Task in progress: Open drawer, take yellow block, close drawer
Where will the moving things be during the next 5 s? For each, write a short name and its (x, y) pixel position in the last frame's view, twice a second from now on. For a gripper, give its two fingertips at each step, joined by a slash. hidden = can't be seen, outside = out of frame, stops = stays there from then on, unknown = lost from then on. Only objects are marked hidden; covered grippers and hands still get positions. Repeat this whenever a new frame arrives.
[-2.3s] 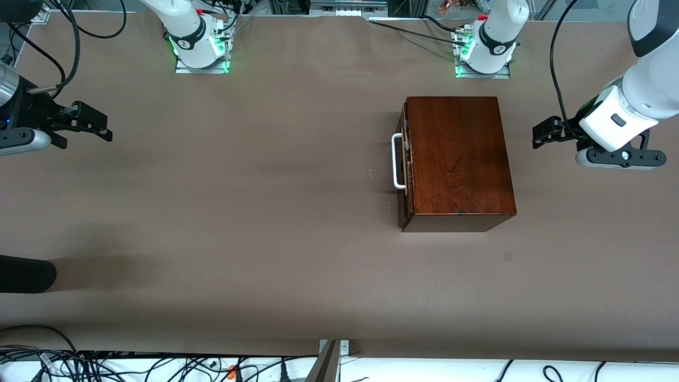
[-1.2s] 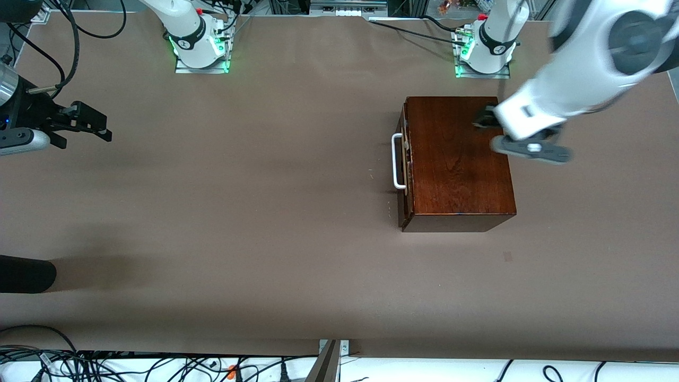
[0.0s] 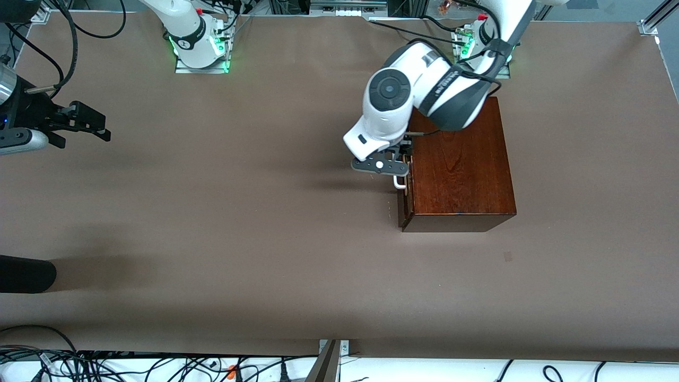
wooden drawer with white handle: (404, 162) (404, 162) (404, 162) (404, 162) (401, 162) (393, 162) (390, 162) stops
yellow block: hidden hidden hidden hidden (410, 150) (393, 150) (385, 150) (378, 151) stops
robot's left gripper: (364, 151)/(396, 155) (368, 154)/(399, 157) (365, 154)/(395, 158) (367, 158)/(396, 160) (355, 162)/(384, 164) (335, 162)/(365, 164) (322, 159)/(352, 162) (321, 156)/(352, 159) (369, 147)/(406, 145) (453, 164)/(494, 161) (525, 152)/(568, 155)
robot's right gripper: (66, 144)/(107, 138) (65, 144)/(106, 138) (63, 143)/(105, 138) (59, 143)/(101, 138) (59, 143)/(101, 138) (59, 143)/(100, 138) (58, 141)/(99, 136) (58, 141)/(99, 136) (70, 143)/(110, 138) (155, 139)/(191, 121) (292, 134)/(315, 107)

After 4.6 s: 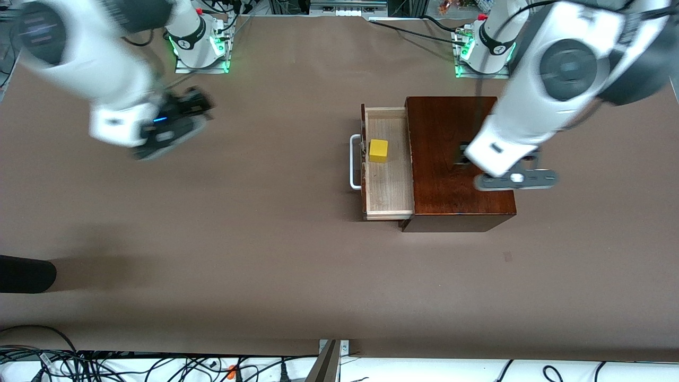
yellow block: (378, 151) (378, 151) (378, 151) (378, 151) (378, 151) (378, 151) (378, 143) (347, 141) (262, 170) (214, 184) (166, 199)
robot's left gripper: (464, 163)/(506, 161) (533, 153)/(576, 155) (552, 134)/(595, 137) (549, 133)/(592, 136) (548, 133)/(591, 136) (546, 133)/(589, 136) (545, 133)/(588, 136) (542, 131)/(585, 136) (541, 131)/(584, 135) (534, 130)/(577, 135) (505, 119)/(545, 130)
robot's right gripper: (174, 137)/(208, 118) (305, 133)/(327, 106) (369, 153)/(379, 127) (381, 156)/(386, 132) (381, 159)/(385, 135) (376, 164)/(381, 141) (378, 158)/(381, 144) (358, 142)/(364, 126) (239, 179)/(256, 162) (131, 207)/(152, 193) (145, 207)/(164, 203)

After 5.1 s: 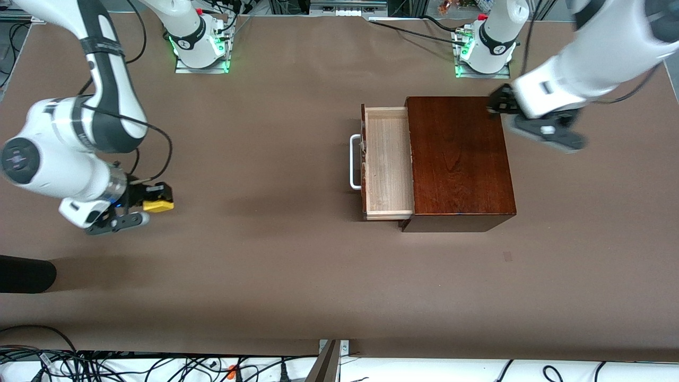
wooden drawer with white handle: (386, 162) (386, 162) (386, 162) (386, 162) (386, 162) (387, 162) (390, 162) (393, 162) (397, 162) (402, 162) (404, 162)
yellow block: (158, 202) (177, 198) (195, 193) (211, 190) stops
robot's left gripper: (492, 116)/(530, 131) (403, 114)/(422, 146) (354, 124)/(354, 156) (341, 130)/(338, 159) (346, 142)/(342, 170) (346, 144)/(342, 172) (346, 145)/(343, 173) (358, 144)/(355, 173) (367, 144)/(364, 173) (376, 145)/(374, 174) (390, 152)/(390, 181)
robot's right gripper: (151, 203)/(169, 199) (188, 194)/(205, 192) (199, 190)/(215, 189) (189, 193)/(215, 190) (157, 180)/(189, 176) (118, 145)/(154, 139) (94, 137)/(134, 132) (77, 125)/(120, 121) (75, 134)/(118, 130) stops

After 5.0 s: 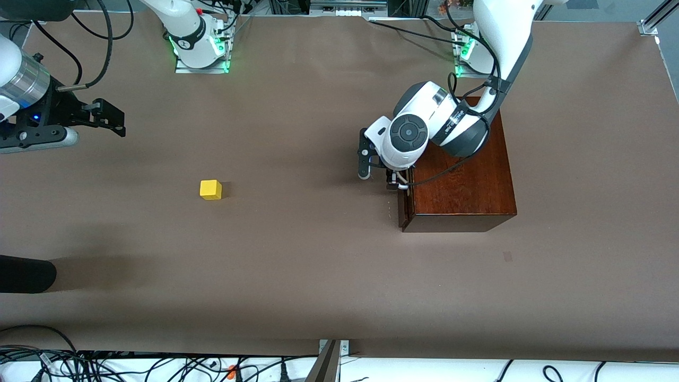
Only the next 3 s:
robot's left gripper: (390, 152)/(390, 181) (382, 148)/(383, 179) (409, 127)/(427, 157) (455, 141)/(491, 160) (537, 151)/(580, 159) (553, 143)/(595, 144) (546, 136)/(587, 138)

